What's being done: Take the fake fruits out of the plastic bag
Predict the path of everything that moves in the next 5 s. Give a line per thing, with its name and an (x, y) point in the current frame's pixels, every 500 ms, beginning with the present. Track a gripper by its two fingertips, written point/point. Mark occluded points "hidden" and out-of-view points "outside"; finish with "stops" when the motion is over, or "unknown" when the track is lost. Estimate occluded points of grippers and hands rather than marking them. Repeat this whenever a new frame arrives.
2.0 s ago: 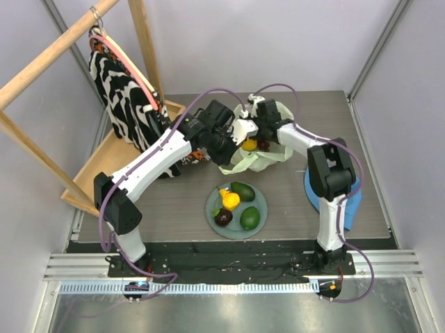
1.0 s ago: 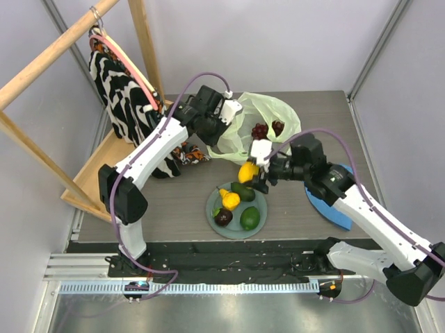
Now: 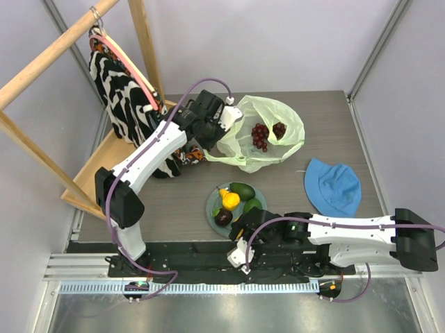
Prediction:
pale green plastic bag: (259, 134) (259, 135) (259, 135) (260, 134) (257, 137) (254, 141) (251, 139) (252, 140) (256, 135) (262, 131) (266, 130)
bunch of red grapes: (266, 135) (266, 135) (266, 135) (266, 135) (264, 137) (264, 138) (265, 137) (262, 139) (258, 141) (244, 176) (235, 195)
robot's left gripper: (213, 146)/(213, 146) (211, 148)/(211, 149) (213, 149)/(213, 150) (215, 150)/(215, 150) (216, 149)/(217, 150) (209, 163)/(209, 163) (212, 160)/(212, 161) (212, 160)/(212, 161) (210, 141)/(210, 141) (202, 125)/(216, 136) (200, 125)/(214, 138)
robot's right gripper: (243, 241)/(232, 227) (240, 238)/(229, 225) (243, 237)/(229, 219) (244, 208)/(240, 183) (255, 128)/(260, 122) (253, 139)/(260, 135) (256, 134)/(266, 127) (261, 131)/(261, 131) (260, 127)/(260, 127) (243, 161)/(243, 161) (232, 187)/(232, 187)

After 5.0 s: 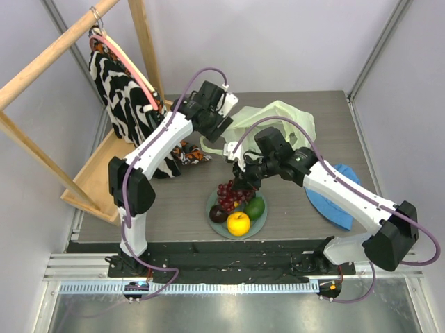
pale green plastic bag: (266, 130) (266, 130) (265, 131) (267, 133) (282, 116) (292, 108) stops
bunch of red grapes: (235, 196) (226, 195) (215, 182) (210, 172) (210, 170) (210, 167) (212, 161) (218, 159) stops
robot's left gripper: (200, 125)/(214, 138) (199, 122)/(215, 136) (200, 107)/(216, 121) (199, 165)/(206, 178) (207, 163)/(216, 175) (213, 155)/(217, 159) (218, 154)/(218, 154) (213, 147)/(220, 154) (216, 153)/(223, 160) (219, 153)/(222, 156) (221, 150)/(225, 154)
robot's right gripper: (232, 188)/(232, 188) (235, 199)/(237, 180) (241, 182)/(248, 162) (249, 167)/(257, 156) (269, 122)/(280, 117) (265, 130)/(276, 125) (265, 129)/(276, 125) (265, 129)/(276, 125) (266, 133)/(278, 129) stops

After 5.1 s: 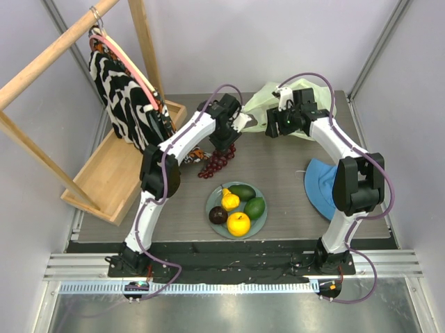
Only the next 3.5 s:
bunch of red grapes: (218, 160) (218, 160) (227, 153) (232, 192) (234, 197) stops
robot's left gripper: (221, 150)/(225, 154) (222, 153)/(222, 153) (229, 146)/(229, 146) (234, 178)/(234, 178) (236, 194)/(236, 194) (238, 193)/(243, 201) (242, 174)/(249, 191) (214, 136)/(229, 157)
robot's right gripper: (266, 134)/(278, 129) (266, 134)/(278, 130) (267, 133)/(279, 129) (268, 133)/(280, 128) (267, 137)/(278, 133) (267, 137)/(278, 133) (266, 139)/(279, 134) (275, 133)/(296, 125)

